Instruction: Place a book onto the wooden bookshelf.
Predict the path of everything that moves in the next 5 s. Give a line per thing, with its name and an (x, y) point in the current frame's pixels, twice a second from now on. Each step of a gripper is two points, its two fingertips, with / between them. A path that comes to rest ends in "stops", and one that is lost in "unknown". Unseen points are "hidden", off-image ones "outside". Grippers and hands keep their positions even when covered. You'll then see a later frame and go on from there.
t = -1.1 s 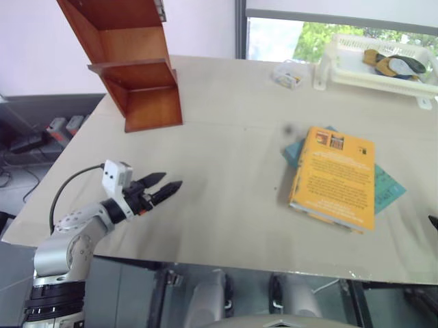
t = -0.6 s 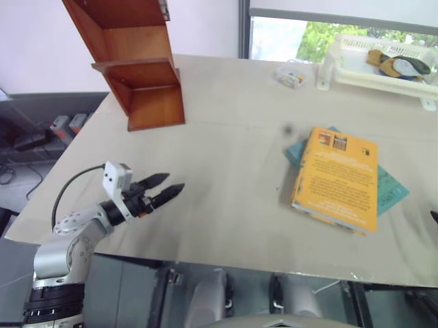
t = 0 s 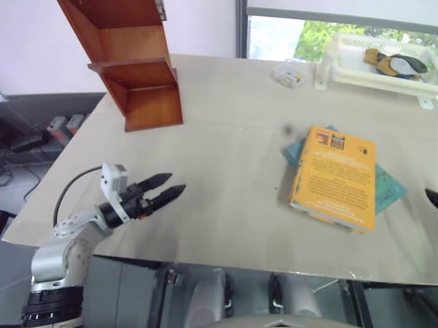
orange book: (336, 178) (336, 178) (322, 175) (305, 172) (276, 164) (253, 157) (248, 157) (248, 157) (256, 157) (265, 157) (272, 148)
teal book: (345, 173) (345, 173) (334, 170) (320, 167) (292, 161) (270, 155) stops
left gripper: (172, 174)/(186, 184) (169, 159)/(181, 172) (170, 157)/(182, 172) (171, 156)/(183, 172) (171, 160)/(183, 176) (172, 159)/(184, 174) (183, 142)/(191, 151) (219, 131)/(216, 139) (229, 144)/(225, 151) (240, 158)/(235, 162) (247, 163)/(242, 166)
right gripper: (425, 189)/(437, 184) (407, 168)/(434, 171) (391, 176)/(419, 174) (372, 184)/(402, 177) (342, 172)/(367, 163) (316, 157)/(340, 149) (318, 161)/(341, 149) (344, 182)/(364, 163) (343, 188)/(361, 165) (342, 193)/(358, 167) (344, 196)/(358, 167)

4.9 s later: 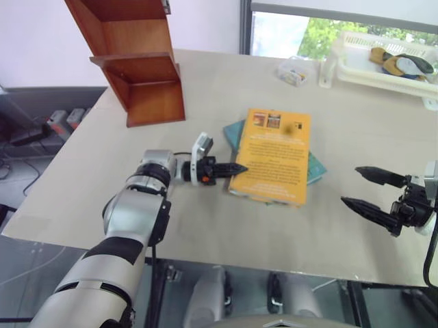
orange book: (272, 156) (275, 114) (296, 64) (261, 24) (177, 25) (142, 32) (128, 40) (122, 38) (114, 43) (130, 47) (130, 47)
left gripper: (248, 169)/(243, 172) (243, 140)/(238, 144) (251, 89)/(248, 86) (246, 10)/(232, 32) (167, 14)/(157, 37) (131, 18)/(126, 40) (114, 27)/(111, 46) (108, 25)/(105, 46) (86, 23)/(77, 55) (68, 24)/(60, 69) (134, 50)/(153, 90)
right gripper: (341, 198)/(355, 169) (356, 187)/(368, 158) (375, 155)/(383, 127) (376, 132)/(374, 109) (382, 115)/(378, 93) (374, 118)/(366, 94) (372, 119)/(366, 94) (372, 123)/(366, 97) (372, 122)/(367, 96) (372, 122)/(367, 96) (372, 130)/(367, 105)

